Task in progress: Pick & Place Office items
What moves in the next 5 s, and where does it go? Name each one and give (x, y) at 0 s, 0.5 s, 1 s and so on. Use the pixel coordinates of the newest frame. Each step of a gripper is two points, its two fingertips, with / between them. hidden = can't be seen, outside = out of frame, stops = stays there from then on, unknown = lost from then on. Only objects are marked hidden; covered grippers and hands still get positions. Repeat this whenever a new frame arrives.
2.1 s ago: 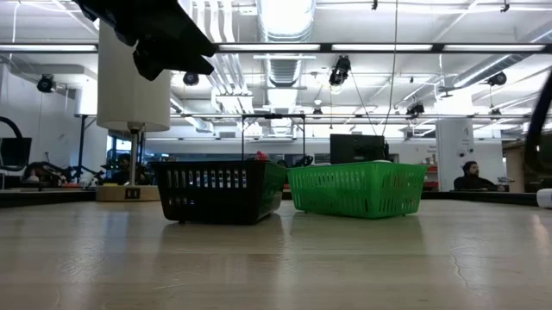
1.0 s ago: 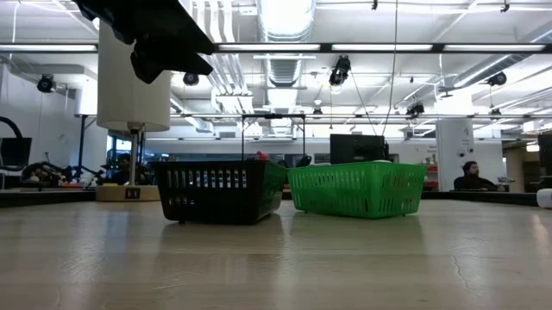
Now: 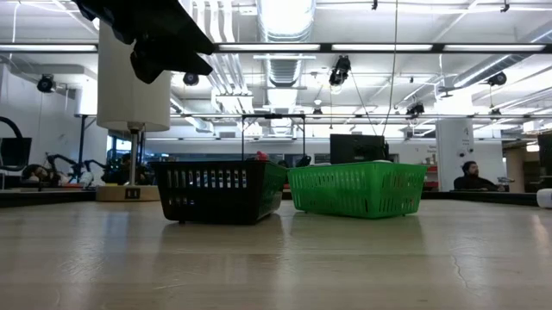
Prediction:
white rounded container: hidden hidden hidden hidden hidden hidden (491, 63) (416, 51) (371, 78) (352, 115) (342, 149)
robot's right gripper: outside outside outside outside outside outside (484, 62)/(475, 59) (421, 64)/(418, 59) (363, 78)/(364, 75) (354, 133)/(354, 129) (356, 146)/(355, 140)

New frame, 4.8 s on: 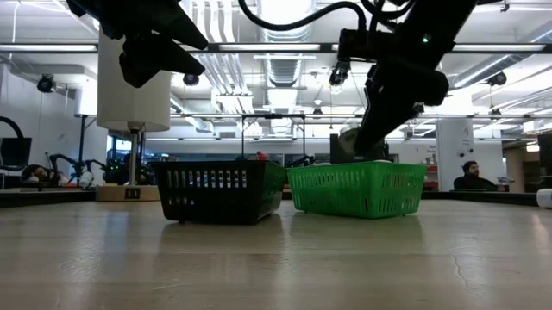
white rounded container: (351, 140) (329, 163) (328, 164) (328, 164) (328, 164) (328, 164) (324, 165) (321, 166) stops
green plastic basket: (357, 189) (357, 189) (357, 189) (357, 189) (357, 189) (357, 189) (348, 189) (339, 189) (334, 189) stops
robot's right gripper: (358, 149)/(358, 144) (354, 139)/(354, 132) (493, 160)/(467, 152) outside/(521, 168) outside outside/(542, 167) outside/(536, 167) outside/(539, 170) outside/(538, 172) outside outside

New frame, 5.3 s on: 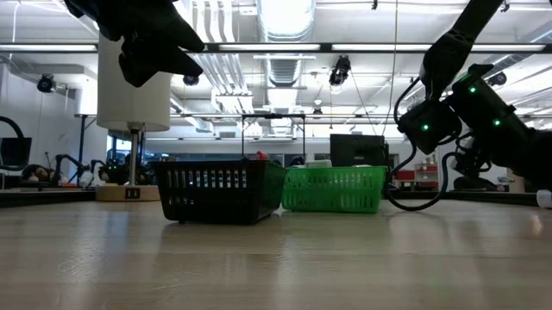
white rounded container: (318, 166) (318, 166) (318, 166) (318, 166) (318, 166) (318, 166) (318, 166) (318, 166) (318, 166) (309, 169) (301, 173)
white bottle with black cap: (548, 198) (549, 198) (547, 188) (545, 178) (475, 146) (387, 97) (343, 78) (341, 108) (346, 139) (341, 160) (337, 166)
robot's right gripper: outside outside outside (550, 181)/(543, 176) (467, 149)/(465, 143) (378, 90)/(383, 88) (337, 62)/(344, 65) (338, 98)/(345, 102) (343, 129)/(350, 130) (339, 157)/(346, 156) (332, 155)/(345, 155)

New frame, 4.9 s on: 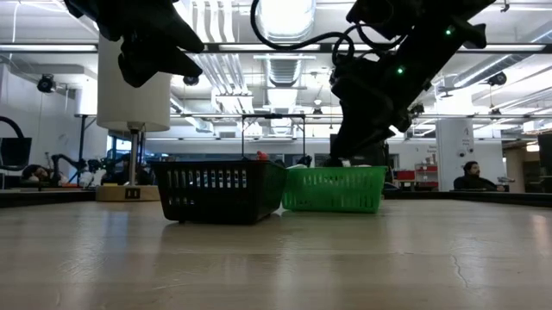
robot's left gripper: (201, 72)/(202, 49) (203, 71)/(202, 49) (197, 75)/(192, 65) (158, 81)/(149, 67) (137, 69)/(123, 52) stops
robot's right gripper: (333, 156)/(344, 155) (339, 151)/(351, 159) (419, 105)/(410, 108) (448, 82)/(443, 104) (478, 13)/(438, 60) (475, 17)/(437, 65) stops

